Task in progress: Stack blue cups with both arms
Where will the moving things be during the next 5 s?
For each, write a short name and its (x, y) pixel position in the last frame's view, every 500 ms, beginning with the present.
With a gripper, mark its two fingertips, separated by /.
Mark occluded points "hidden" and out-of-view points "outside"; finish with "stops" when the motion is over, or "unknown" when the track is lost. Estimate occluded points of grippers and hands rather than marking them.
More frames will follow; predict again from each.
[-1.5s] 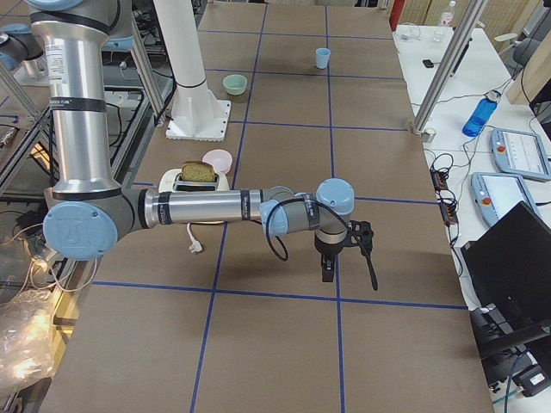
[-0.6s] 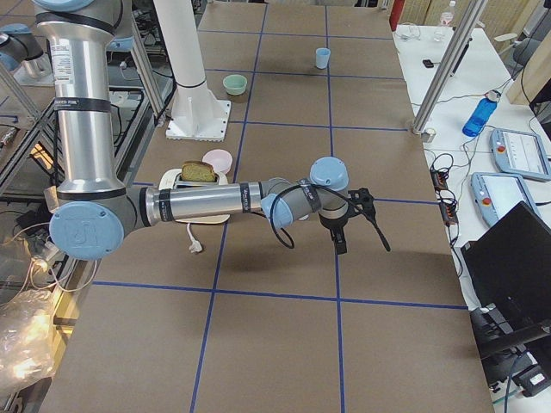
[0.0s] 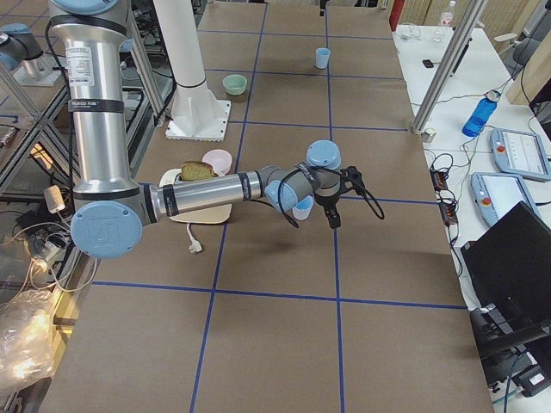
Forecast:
light blue cup: (323, 58) (323, 58) (323, 58) (323, 58) (323, 58) (323, 58) (326, 57) (323, 67) (313, 86) (306, 98) (301, 106)
robot's left gripper: (322, 14)/(320, 20) (322, 33)/(321, 39) (326, 43)/(324, 49) (323, 49)/(321, 54) (321, 51)/(320, 55) (321, 54)/(321, 54) (326, 52)/(326, 52) (322, 61)/(322, 62) (311, 81)/(311, 81) (303, 93)/(303, 93) (299, 100)/(299, 100)
robot's right gripper: (323, 200)/(332, 223) (316, 195)/(326, 217) (310, 194)/(320, 215) (307, 194)/(317, 215) (305, 193)/(315, 215) (304, 194)/(314, 215) (302, 194)/(312, 215) (300, 196)/(309, 217) (298, 201)/(307, 221) (298, 202)/(307, 220) (300, 205)/(306, 217)

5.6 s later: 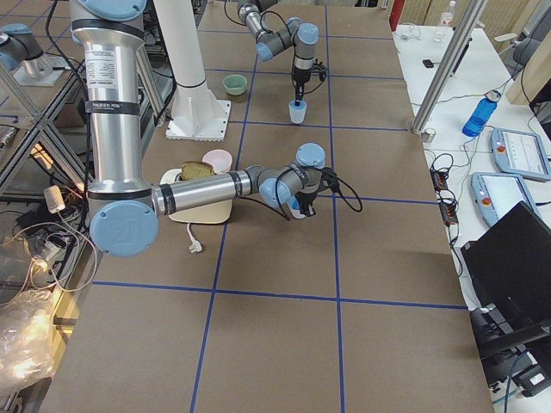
light blue cup: (298, 206) (298, 206) (301, 196) (308, 171) (315, 147) (309, 124) (301, 108) (297, 101) stops
robot's left gripper: (296, 106)/(296, 106) (295, 107)/(295, 108) (295, 105)/(295, 110) (296, 102)/(296, 107) (306, 88)/(305, 93) (320, 68)/(317, 73) (327, 54)/(323, 61) stops
robot's right gripper: (301, 209)/(304, 215) (302, 211)/(303, 212) (307, 205)/(308, 205) (318, 175)/(319, 175) (322, 147)/(322, 148) (312, 121)/(312, 122) (301, 109)/(301, 110) (296, 103)/(296, 103) stops

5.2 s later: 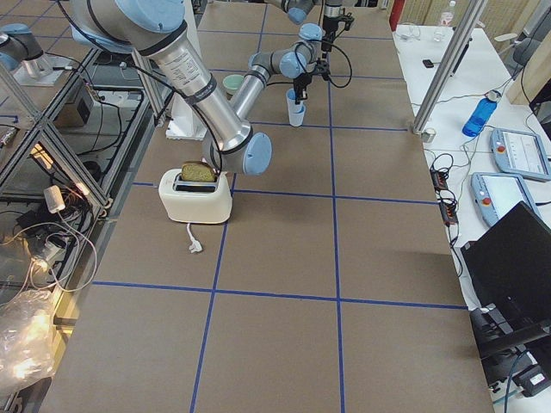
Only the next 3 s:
robot's left gripper: (327, 53)/(322, 59) (328, 53)/(323, 59) (329, 51)/(324, 57) (334, 40)/(330, 46) (337, 23)/(333, 30) (333, 6)/(328, 13) (321, 0)/(318, 7)
robot's right gripper: (297, 104)/(297, 104) (297, 100)/(301, 111) (306, 98)/(311, 114) (339, 115)/(338, 135) (352, 158)/(352, 181) (331, 213)/(332, 239) (313, 234)/(312, 262)

